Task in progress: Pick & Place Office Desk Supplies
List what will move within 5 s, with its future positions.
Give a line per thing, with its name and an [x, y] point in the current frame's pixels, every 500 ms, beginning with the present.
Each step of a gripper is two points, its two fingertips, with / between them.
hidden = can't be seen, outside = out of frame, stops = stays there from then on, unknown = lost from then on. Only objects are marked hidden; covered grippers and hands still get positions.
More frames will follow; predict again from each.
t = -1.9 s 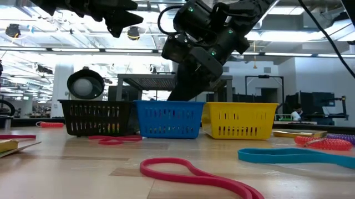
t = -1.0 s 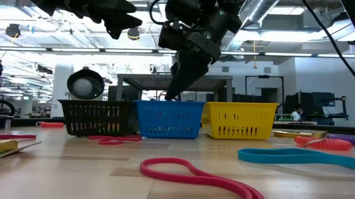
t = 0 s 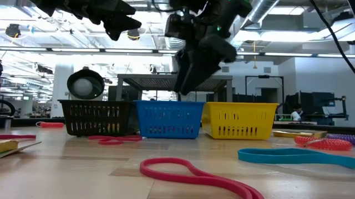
robot's left gripper: [140, 24]/[135, 13] [120, 41]/[121, 34] [97, 73]/[103, 70] [79, 92]/[87, 92] [62, 102]/[70, 104] [56, 110]/[63, 114] [52, 113]/[59, 118] [52, 114]/[55, 115] [52, 118]/[53, 118] [56, 125]/[56, 125] [51, 130]/[51, 130]
robot's right gripper: [182, 93]/[176, 91] [203, 44]/[198, 47] [235, 1]/[228, 12] [229, 12]/[223, 22] [229, 13]/[222, 23] [229, 13]/[222, 23] stops

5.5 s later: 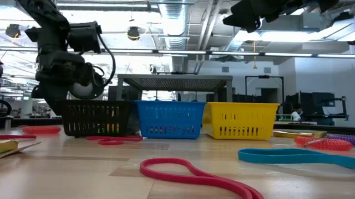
robot's left gripper: [60, 115]/[60, 114] [57, 109]/[57, 109] [90, 12]/[90, 11] outside outside [118, 8]/outside [105, 31]/[97, 21] [101, 55]/[95, 48] [94, 77]/[90, 73] [68, 97]/[61, 93] [58, 113]/[50, 113]
robot's right gripper: [231, 11]/[223, 21] [231, 10]/[223, 21] [230, 10]/[223, 21] [229, 6]/[222, 18] [228, 3]/[222, 17] outside/[220, 9] outside/[219, 8] outside/[219, 8] outside/[220, 11] [227, 1]/[221, 14] [228, 2]/[221, 16]

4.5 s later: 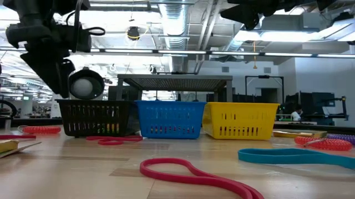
robot's left gripper: [68, 97]/[61, 93] [58, 113]/[50, 113] [52, 126]/[43, 129] [49, 128]/[43, 130] [43, 129]/[42, 129] [37, 127]/[37, 127] [43, 101]/[43, 101] [39, 99]/[37, 97] [61, 116]/[59, 115] [83, 113]/[81, 113] [57, 113]/[56, 112]

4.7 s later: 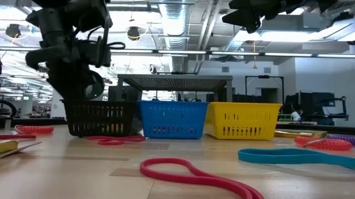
red coiled keychain: [34, 130] [34, 130] [34, 130] [34, 130] [34, 130] [34, 130] [34, 130] [38, 130] [31, 128] [40, 104] [59, 64]
robot's left gripper: [83, 114]/[82, 114] [52, 108]/[51, 107] [41, 114]/[36, 112] [46, 120]/[40, 118] [39, 129]/[34, 128] [40, 130]/[37, 130] [35, 135]/[32, 136] [32, 132]/[32, 132] [27, 125]/[27, 125] [36, 102]/[36, 101] [47, 68]/[47, 68]
robot's right gripper: [229, 6]/[223, 19] [229, 6]/[223, 19] [229, 6]/[223, 19] [229, 8]/[222, 21] [217, 24]/[212, 35] [216, 17]/[210, 28] [216, 17]/[211, 29] [216, 18]/[211, 29] [216, 18]/[211, 29] [216, 17]/[211, 28] [214, 8]/[208, 21]

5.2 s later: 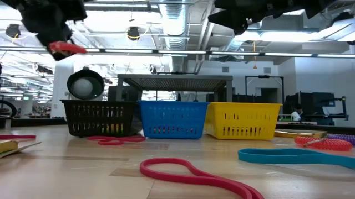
red coiled keychain: [67, 49] [100, 62] [108, 94] [115, 99] [115, 108] [114, 112] stops
robot's left gripper: [67, 48]/[67, 48] [97, 60]/[97, 59] [105, 88]/[105, 88] [112, 89]/[112, 89] [117, 102]/[117, 102] [117, 104]/[116, 103] [129, 82]/[126, 76] [146, 16]/[143, 6] outside [144, 14]/outside outside
robot's right gripper: [214, 5]/[208, 19] [214, 6]/[208, 19] [214, 8]/[208, 21] [212, 13]/[208, 25] [213, 14]/[208, 26] [213, 15]/[208, 26] [214, 17]/[209, 28] [214, 5]/[208, 20] outside outside/[191, 2] outside

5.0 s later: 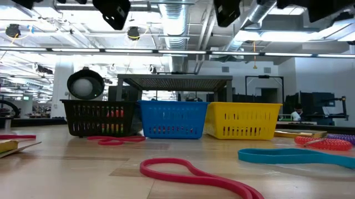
robot's left gripper: outside outside outside outside [46, 56]/[30, 43] [25, 95]/[15, 88] [13, 120]/[13, 117] outside outside outside outside
robot's right gripper: outside outside/[192, 4] outside outside/[206, 1] outside/[205, 4] [239, 10]/[220, 30] [246, 34]/[229, 52] [246, 29]/[228, 48] stops

